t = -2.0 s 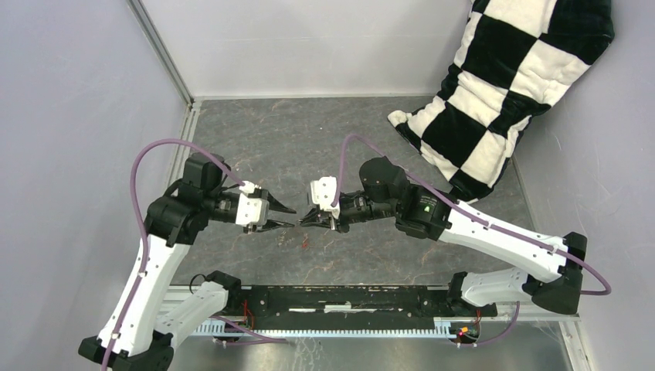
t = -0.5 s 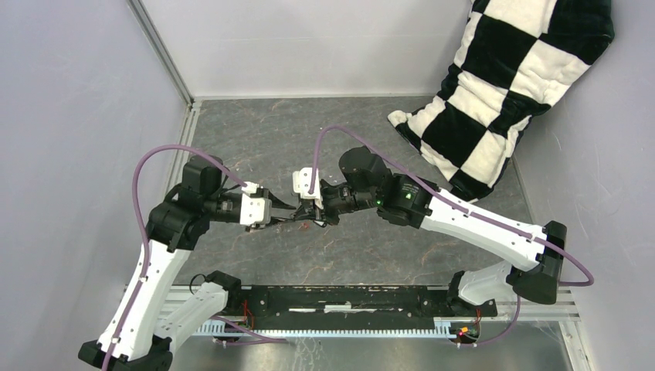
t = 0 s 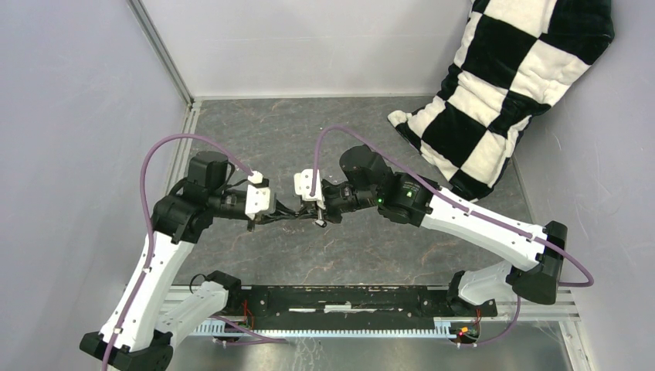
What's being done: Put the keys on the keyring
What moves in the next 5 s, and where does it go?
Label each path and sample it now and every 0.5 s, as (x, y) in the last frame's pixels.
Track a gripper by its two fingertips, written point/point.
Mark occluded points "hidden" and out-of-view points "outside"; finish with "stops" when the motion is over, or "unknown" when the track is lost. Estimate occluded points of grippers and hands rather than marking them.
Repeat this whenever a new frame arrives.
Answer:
large metal keyring plate: (297, 219) (305, 232) (312, 228) (312, 232) (311, 236) (311, 240) (312, 242) (312, 240) (311, 217) (308, 209) (304, 207)
key with red tag: (306, 217) (328, 261) (321, 258) (322, 259) (323, 260) (327, 266) (330, 263) (333, 263) hidden hidden (324, 244)
robot's left gripper: (296, 215)/(296, 215) (298, 215)/(298, 215) (300, 213)/(300, 213) (303, 213)/(303, 213) (302, 214)/(302, 214) (300, 219)/(300, 219) (300, 221)/(299, 222) (302, 214)/(298, 231) (288, 203)/(292, 226) (286, 186)/(292, 202) (288, 176)/(291, 185)
robot's right gripper: (298, 216)/(298, 216) (301, 228)/(298, 204) (332, 221)/(338, 193) (333, 226)/(337, 198) (332, 235)/(332, 235) (333, 232)/(333, 232) (335, 234)/(335, 234) (332, 229)/(332, 229) (332, 207)/(332, 207) (318, 211)/(318, 211) (313, 207)/(313, 207)

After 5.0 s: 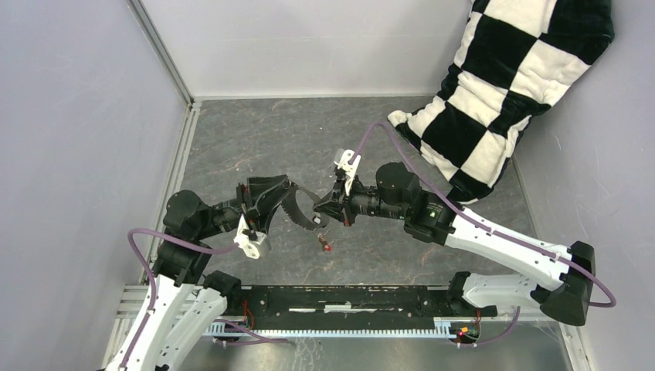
large metal keyring plate: (304, 207) (304, 206) (307, 211) (311, 239) (311, 253) (305, 254) (302, 256) (302, 257) (305, 255) (309, 250) (313, 243)
key with red tag: (324, 244) (313, 230) (315, 234) (327, 248) hidden (324, 253) (326, 261) (327, 270) (329, 269) (334, 257) (336, 255)
robot's left gripper: (288, 177)/(291, 186) (288, 179)/(288, 180) (286, 164)/(293, 184) (291, 173)/(290, 199) (296, 221)/(287, 250) (295, 228)/(289, 251) (292, 227)/(289, 247) (291, 231)/(292, 242) (288, 224)/(291, 230) (290, 227)/(291, 233) (288, 217)/(286, 226)
robot's right gripper: (313, 207)/(313, 207) (313, 207)/(313, 207) (317, 209)/(317, 209) (334, 240)/(334, 240) (326, 244)/(326, 244) (319, 241)/(319, 241) (318, 241)/(318, 241) (318, 240)/(318, 240) (319, 239)/(319, 239) (321, 236)/(321, 236) (327, 236)/(327, 236)

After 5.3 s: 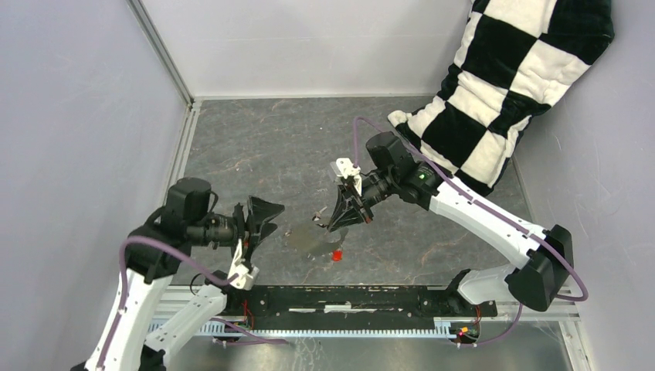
large metal keyring plate: (315, 239) (317, 238) (317, 236) (317, 235) (317, 230) (316, 224) (316, 220) (313, 221) (317, 220) (316, 226) (316, 227)
key with red tag: (337, 255) (338, 250) (341, 248) (334, 249) hidden (337, 240) (343, 242) (312, 261) hidden hidden hidden
robot's left gripper: (285, 209)/(278, 226) (284, 223)/(278, 242) (289, 222)/(286, 239) (290, 226)/(288, 239) (290, 224)/(290, 226) (290, 212)/(290, 212) (291, 206)/(291, 206) (298, 190)/(298, 190) (298, 198)/(298, 198) (300, 205)/(300, 205) (299, 207)/(299, 207)
robot's right gripper: (328, 228)/(328, 228) (331, 227)/(331, 227) (331, 226)/(331, 226) (330, 225)/(330, 225) (329, 223)/(329, 223) (330, 217)/(330, 217) (331, 216)/(331, 216) (335, 236)/(333, 217) (334, 220)/(337, 196) (323, 213)/(323, 189) (304, 219)/(301, 203)

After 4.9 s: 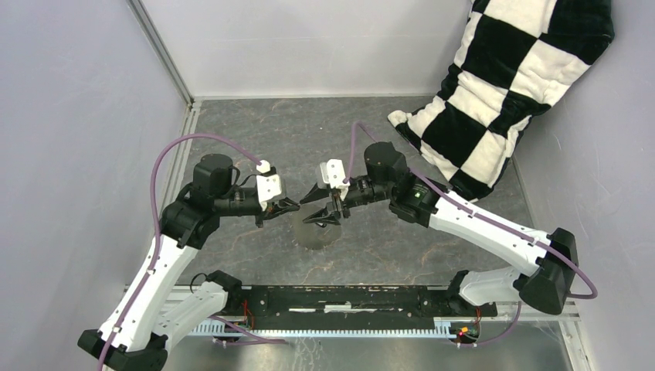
large metal keyring plate: (316, 226) (316, 230) (315, 230) (313, 228) (312, 228) (308, 223) (303, 219) (308, 222) (327, 236) (319, 237) (313, 238)
key with red tag: hidden (332, 254) (331, 253) (326, 255) (319, 260) (304, 250) (289, 241) (306, 235) (364, 239) (328, 261) (311, 251)
robot's left gripper: (299, 207)/(299, 207) (299, 210)/(299, 210) (299, 211)/(299, 211) (295, 206)/(297, 226) (294, 207)/(296, 226) (296, 221)/(296, 221) (292, 216)/(292, 216) (293, 214)/(293, 215) (302, 209)/(303, 229) (305, 223)/(304, 236) (302, 224)/(301, 233)
robot's right gripper: (304, 219)/(301, 203) (301, 216)/(299, 203) (298, 210)/(298, 207) (301, 207)/(301, 207) (301, 208)/(301, 208) (303, 222)/(303, 222) (310, 211)/(310, 211) (314, 210)/(314, 210) (312, 214)/(312, 214) stops

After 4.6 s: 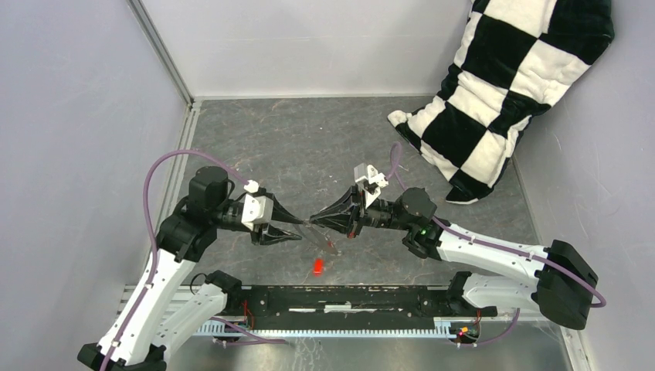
key with red tag: (318, 266) (314, 256) (314, 262) (314, 251) (321, 245) (318, 254) (312, 257) (312, 257) (313, 253) (302, 252) (303, 253)

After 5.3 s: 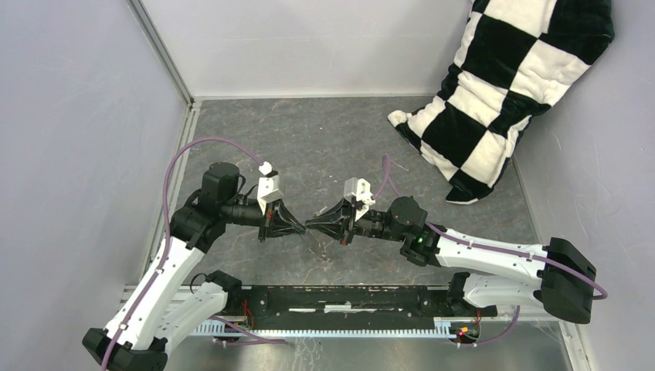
key with red tag: hidden (299, 258) (302, 256) (302, 255) (303, 254) (305, 252) (303, 249) (312, 248) (315, 260) (317, 263) (319, 266)
robot's left gripper: (305, 231)/(305, 231) (299, 229)/(299, 229) (296, 232)/(296, 232) (295, 231)/(295, 231) (294, 228)/(294, 228) (292, 221)/(292, 225) (303, 223)/(302, 229) (302, 228)/(300, 237) (302, 231)/(302, 231) (294, 232)/(294, 232) (291, 234)/(291, 234)
robot's right gripper: (305, 223)/(305, 223) (305, 223)/(307, 200) (305, 231)/(303, 217) (295, 227)/(294, 217) (294, 224)/(294, 224) (305, 219)/(305, 219) (304, 218)/(304, 218) (302, 224)/(302, 224) (301, 227)/(301, 227) (305, 234)/(305, 212) (311, 234)/(310, 213)

